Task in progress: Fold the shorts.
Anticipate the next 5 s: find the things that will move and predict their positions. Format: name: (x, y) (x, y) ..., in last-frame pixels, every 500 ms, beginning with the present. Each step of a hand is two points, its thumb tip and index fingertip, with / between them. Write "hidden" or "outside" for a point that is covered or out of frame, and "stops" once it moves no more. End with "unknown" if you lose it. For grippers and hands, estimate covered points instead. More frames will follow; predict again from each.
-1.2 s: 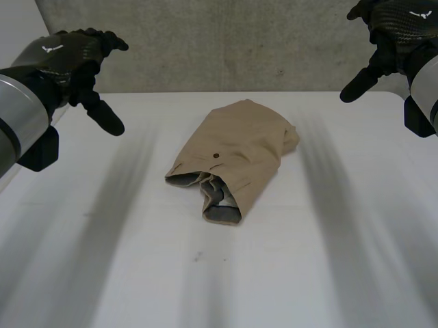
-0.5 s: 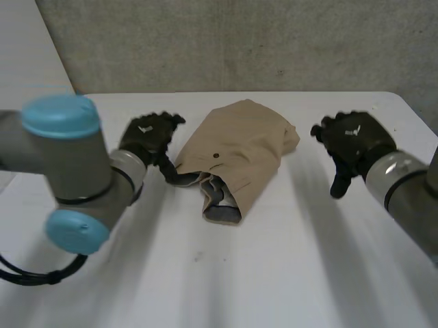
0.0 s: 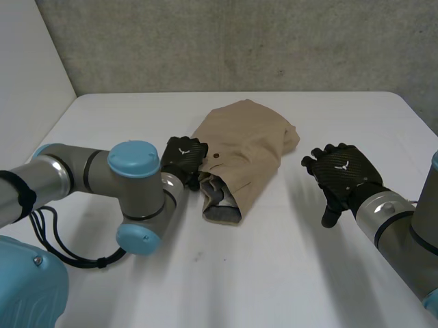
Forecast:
khaki shorts: (236, 154) (189, 129) (151, 133) (201, 196) (207, 200) (216, 200) (240, 206) (240, 206) (245, 202) (255, 202) (236, 191)
left robot hand: (195, 187)/(205, 152) (154, 112)/(159, 90) (176, 74)/(190, 38) (240, 146)/(262, 75) (164, 169)/(176, 98) (131, 230)/(144, 169) (130, 257)/(142, 210) (134, 249)/(144, 213) (138, 239)/(147, 214) (140, 228)/(149, 207) (127, 154)/(134, 134)
right robot hand: (327, 223)/(305, 163) (326, 227)/(302, 166) (335, 222)/(314, 161) (335, 216)/(317, 154) (313, 214)/(299, 165) (325, 195)/(316, 172) (352, 175)/(330, 122) (264, 191)/(237, 152) (259, 169)/(252, 159) (281, 173)/(275, 163) (343, 172)/(334, 158)

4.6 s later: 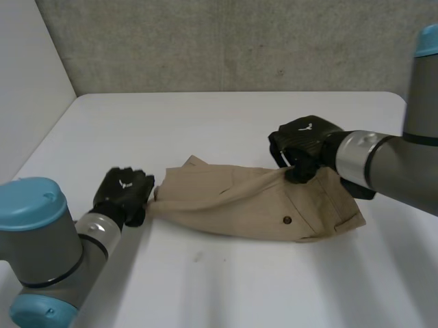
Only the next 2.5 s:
khaki shorts: (256, 202) (231, 189) (233, 210) (234, 222) (231, 220) (227, 219)
left robot hand: (140, 219)/(149, 199) (124, 137)/(130, 118) (139, 172)/(145, 155) (148, 192)/(154, 176) (144, 187)/(150, 171) (139, 180)/(144, 163)
right robot hand: (289, 177)/(283, 167) (356, 170)/(347, 156) (338, 209)/(317, 179) (321, 229)/(293, 189) (314, 208)/(286, 166) (318, 184)/(289, 137)

